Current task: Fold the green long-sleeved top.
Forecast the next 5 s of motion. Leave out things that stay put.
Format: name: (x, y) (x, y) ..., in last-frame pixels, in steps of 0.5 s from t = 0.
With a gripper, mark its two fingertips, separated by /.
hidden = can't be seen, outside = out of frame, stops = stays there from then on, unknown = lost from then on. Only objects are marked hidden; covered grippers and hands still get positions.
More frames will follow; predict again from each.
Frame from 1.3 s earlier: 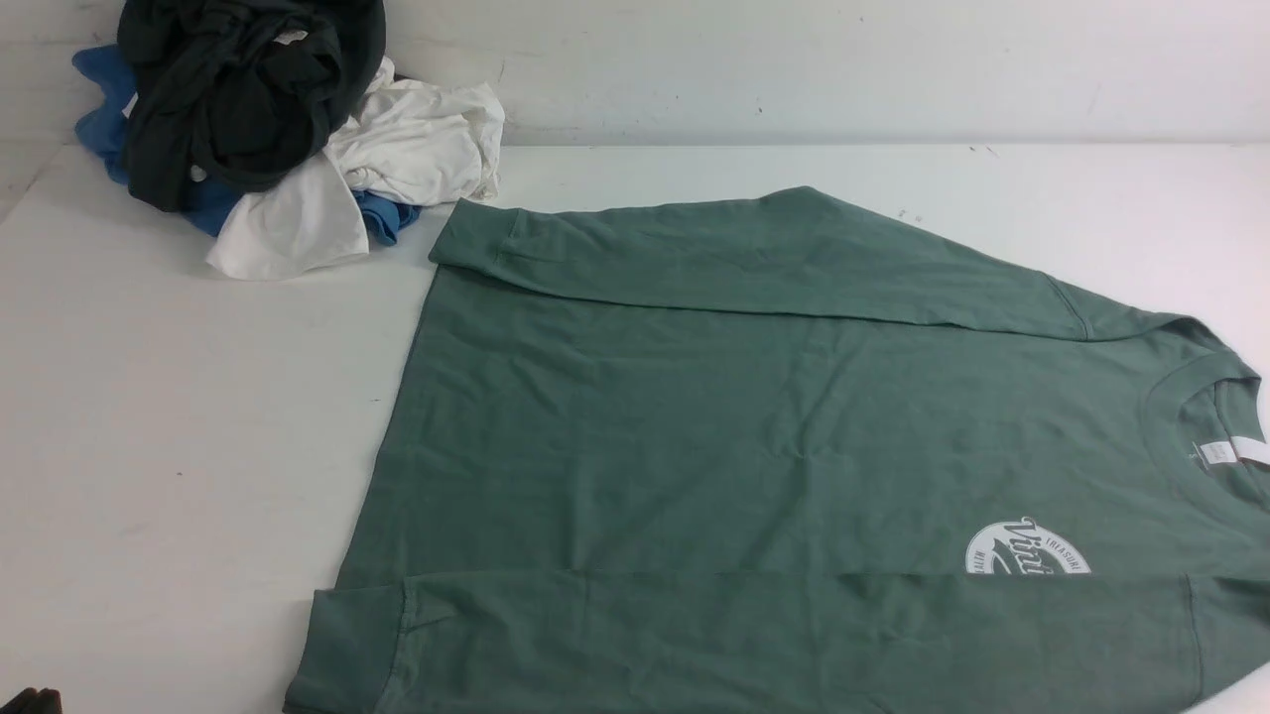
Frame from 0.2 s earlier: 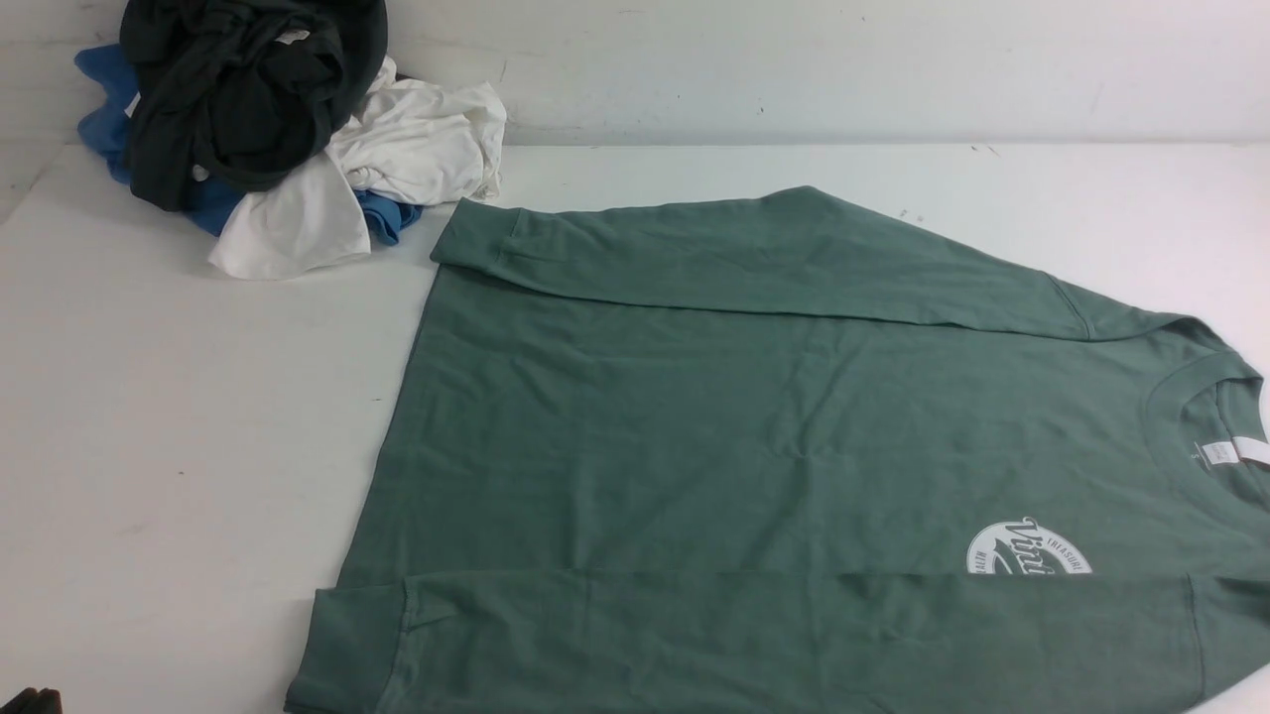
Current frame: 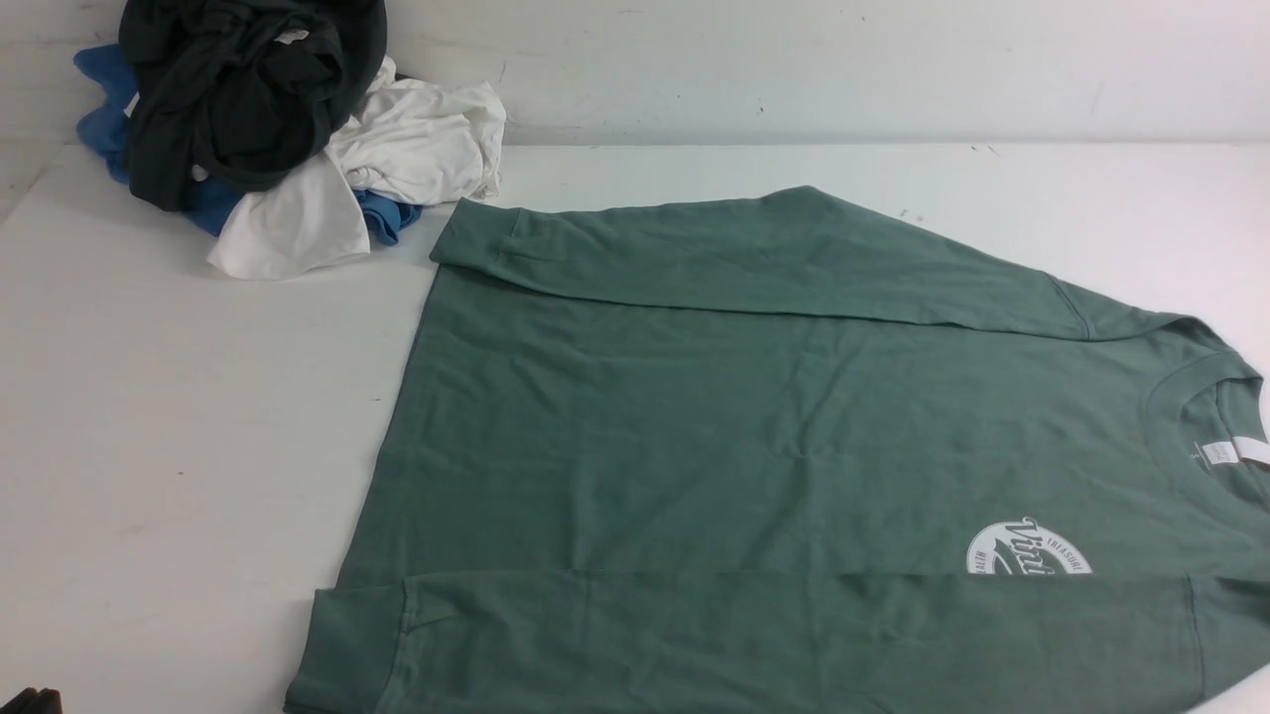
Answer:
robot's left gripper: (48, 712)/(48, 712) (48, 712)/(48, 712) (115, 712)/(115, 712) (134, 645)/(134, 645) (88, 541)/(88, 541) (47, 604)/(47, 604) (216, 617)/(242, 627) (292, 634)/(342, 652) (297, 599)/(348, 618) (321, 624)/(360, 638) (328, 606)/(334, 608)
robot's right gripper: outside outside outside outside outside (1211, 502)/(1211, 502) (1117, 668)/(1117, 668) stops

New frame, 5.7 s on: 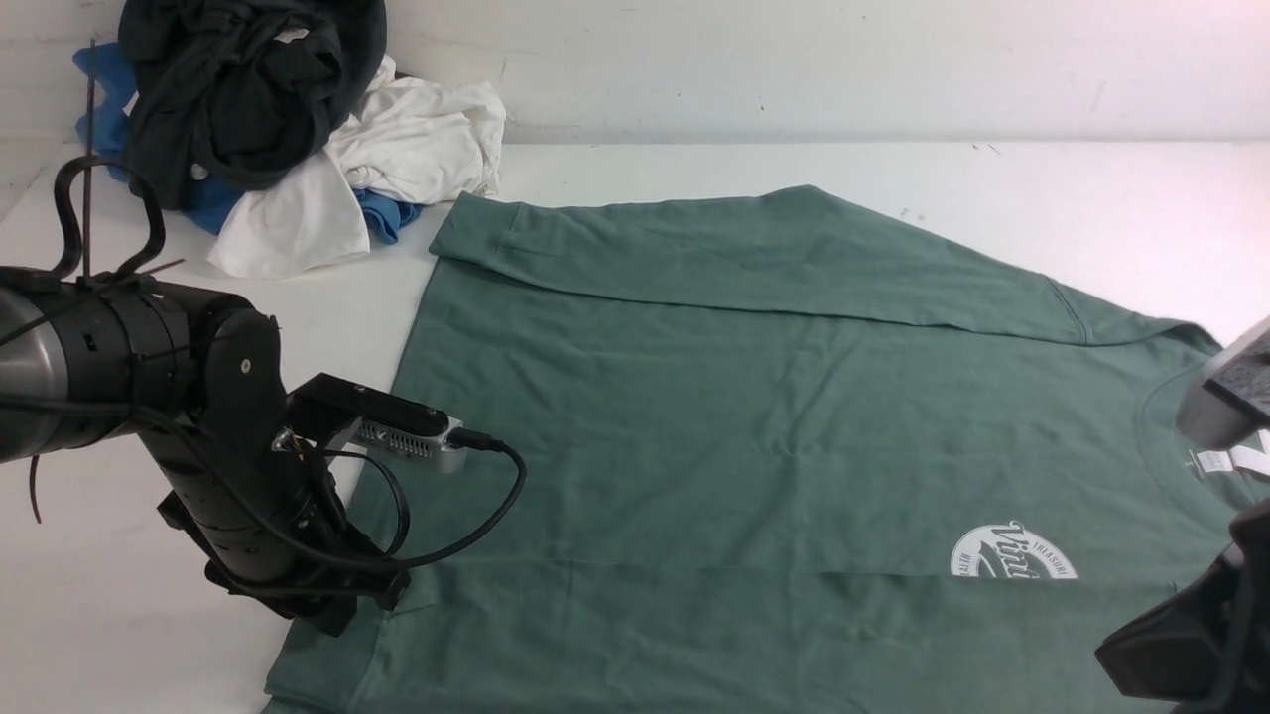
robot's left gripper: (309, 607)/(344, 621) (324, 607)/(331, 610) (319, 496)/(320, 497) (444, 300)/(445, 301) (470, 139)/(472, 140) (465, 284)/(466, 285) (398, 242)/(450, 258) (450, 236)/(505, 236) (471, 250)/(522, 243) (488, 244)/(498, 242) (487, 209)/(488, 209)
robot's right gripper: (1117, 665)/(1117, 665) (1118, 667)/(1118, 667) (1118, 667)/(1118, 667) (1160, 650)/(1160, 650) (1209, 586)/(1209, 586) (1160, 578)/(1160, 578) (1159, 582)/(1159, 582) (1150, 479)/(1150, 479) (1132, 488)/(1132, 488) stops

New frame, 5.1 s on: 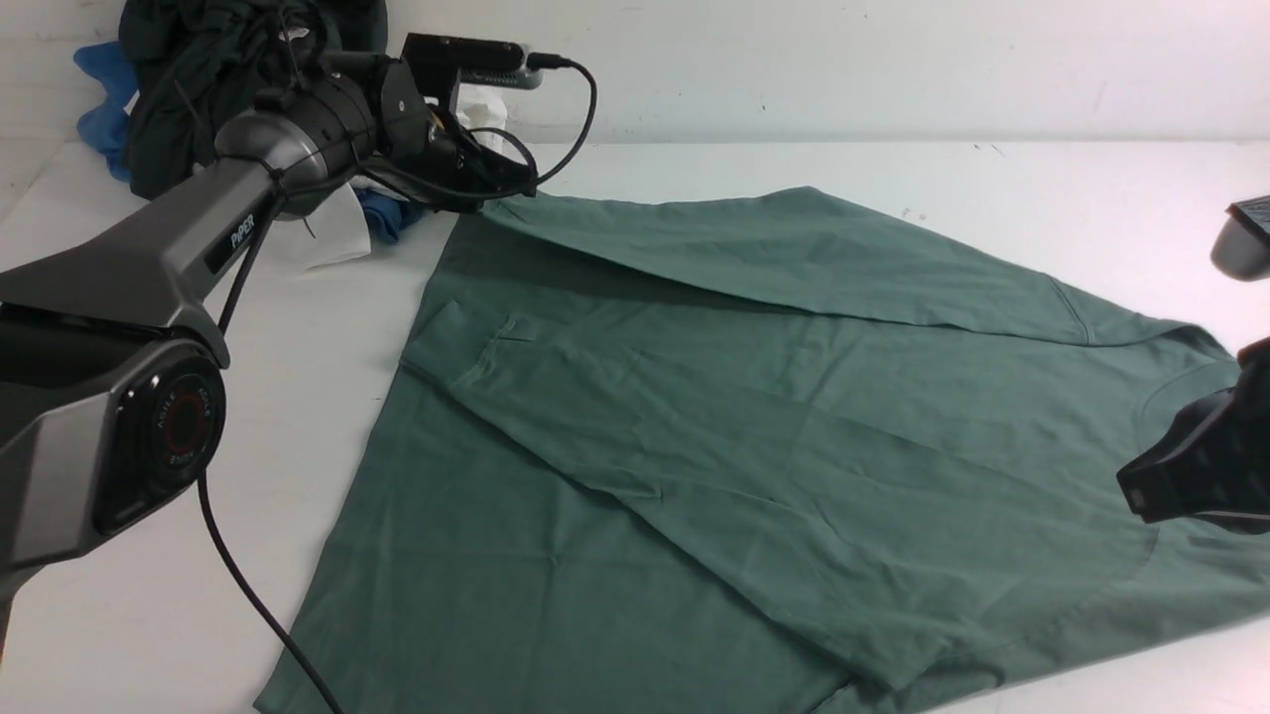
robot's left gripper: (488, 193)/(489, 193) (479, 182)/(480, 183) (420, 184)/(422, 185) (374, 415)/(379, 417) (362, 348)/(424, 383) (259, 685)/outside (319, 669)/outside (326, 671)/(331, 700) (303, 650)/(304, 653) (320, 649)/(321, 651) (325, 650)/(326, 652)
robot's right gripper: (1134, 489)/(1134, 489) (1137, 490)/(1137, 490) (1144, 506)/(1144, 506) (1145, 509)/(1145, 509) (1127, 503)/(1128, 502) (1054, 651)/(1084, 615) (1049, 691)/(1103, 626) (1060, 684)/(1114, 618) (1119, 664)/(1184, 620) (1106, 680)/(1160, 636) (1129, 660)/(1134, 656)

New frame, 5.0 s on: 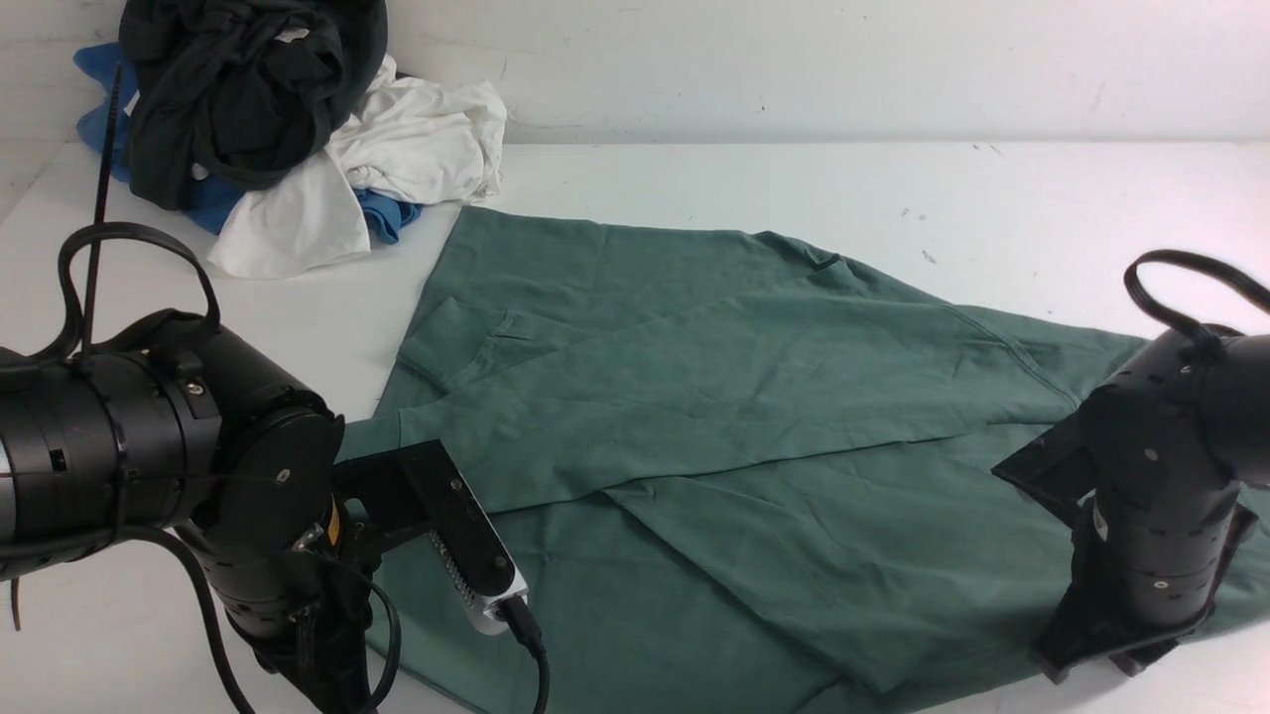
green long-sleeved top: (756, 470) (760, 442) (766, 381) (778, 329) (782, 289) (791, 303) (794, 307) (791, 307) (785, 305) (772, 312) (782, 383)
robot's left gripper: (325, 650)/(326, 652) (315, 647)/(316, 649) (346, 344)/(348, 347) (419, 160)/(421, 162) (454, 178)/(456, 180) (446, 182)/(451, 187) (415, 142)/(475, 179) (483, 329)/(495, 336) (486, 342)/(486, 342) (470, 356)/(470, 356) (474, 443)/(474, 443)
robot's right gripper: (1127, 661)/(1135, 655) (1159, 574)/(1160, 573) (1153, 363)/(1154, 363) (1081, 214)/(1082, 214) (1060, 244)/(1061, 244) (1039, 248)/(1047, 246) (1078, 198)/(1153, 192) (1113, 271)/(1190, 277) (1138, 316)/(1217, 321) (1123, 327)/(1152, 331) (1243, 270)/(1247, 270)

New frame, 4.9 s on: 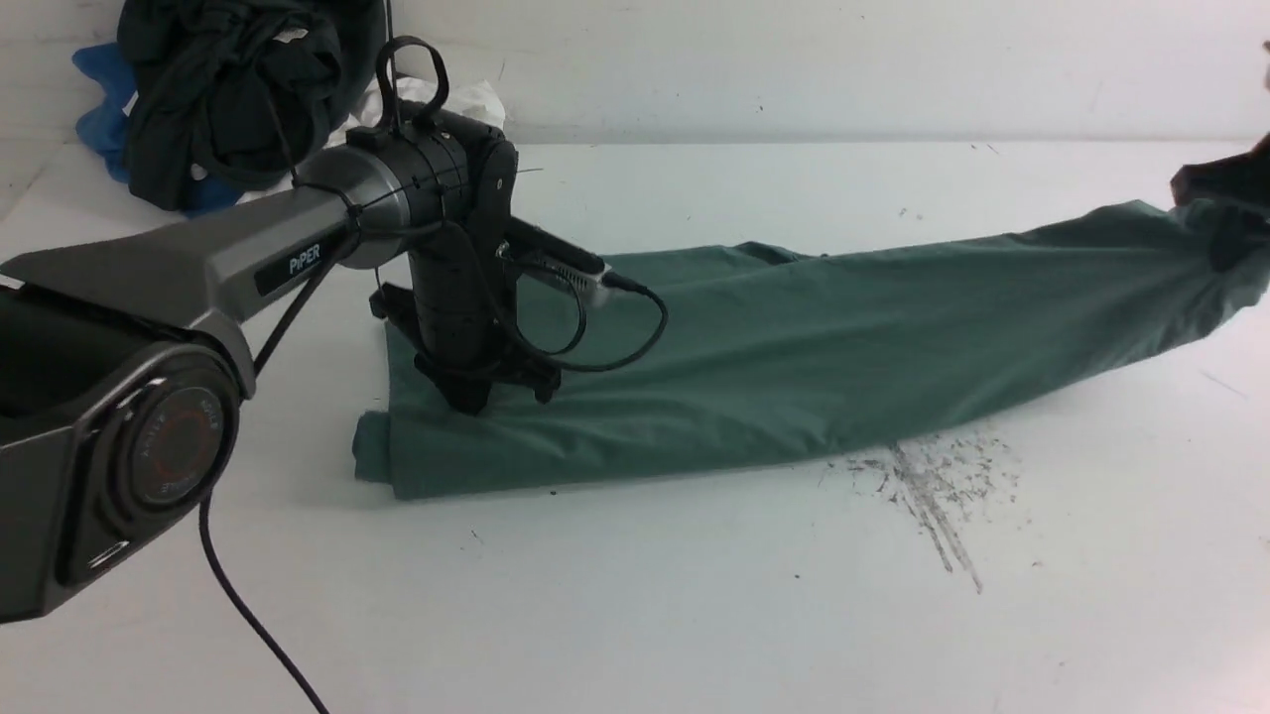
green long-sleeved top: (786, 357) (770, 507) (734, 509) (601, 531) (542, 539) (542, 535) (542, 535) (538, 533) (600, 458) (645, 406) (649, 403)
robot's left gripper: (477, 417)/(477, 417) (427, 581)/(427, 581) (383, 401)/(383, 401) (168, 372)/(168, 372) (118, 432)/(118, 432) (166, 390)/(166, 390) (416, 479)/(416, 479) (345, 610)/(345, 610) (445, 485)/(445, 485) (475, 353)/(475, 353) (159, 371)/(159, 371)
robot's right gripper: (1224, 258)/(1228, 258) outside (1009, 257)/(1013, 256) (468, 442)/(471, 441) (357, 519)/(368, 515) (400, 329)/(443, 314) (768, 328)/(793, 311) (701, 463)/(701, 462) (788, 420)/(789, 420) (868, 316)/(868, 316) (1084, 62)/(1084, 62)

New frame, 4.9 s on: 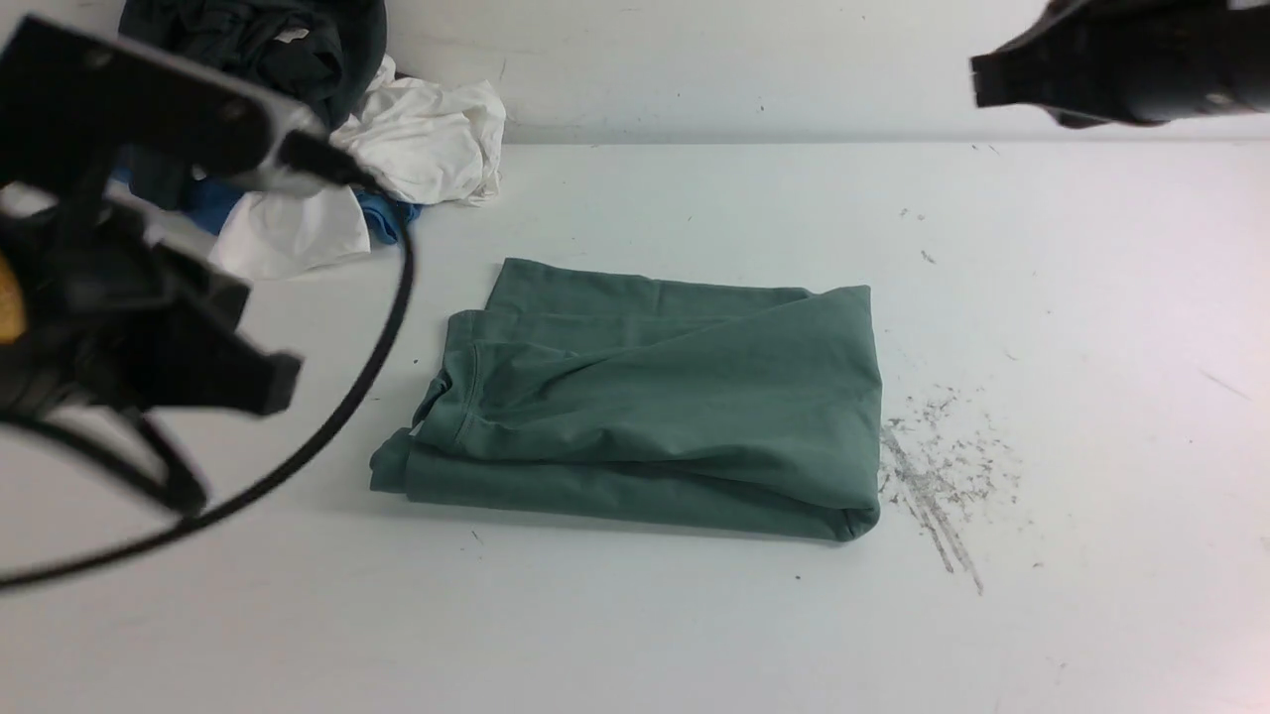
robot's left gripper: (231, 310)/(231, 310) outside outside outside outside outside outside outside outside (6, 625)/(6, 625) outside
robot's right gripper: (1021, 65)/(1021, 65) outside outside (1256, 358)/(1257, 357) (1260, 394)/(1261, 394) outside outside stops

